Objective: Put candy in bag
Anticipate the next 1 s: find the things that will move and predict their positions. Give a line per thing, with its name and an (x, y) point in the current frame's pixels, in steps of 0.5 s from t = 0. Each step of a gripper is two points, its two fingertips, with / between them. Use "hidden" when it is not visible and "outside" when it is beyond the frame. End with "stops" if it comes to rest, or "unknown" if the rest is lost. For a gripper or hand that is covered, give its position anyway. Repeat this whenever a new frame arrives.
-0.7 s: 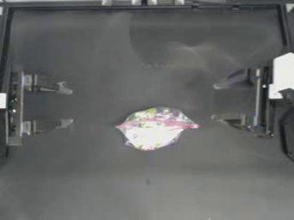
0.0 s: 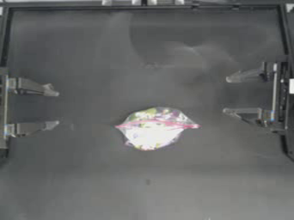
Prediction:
left gripper: (59, 94)/(59, 122) (53, 94)/(53, 121) (48, 93)/(48, 120)
right gripper: (226, 80)/(223, 111) (232, 78)/(228, 109) (238, 77)/(234, 108)

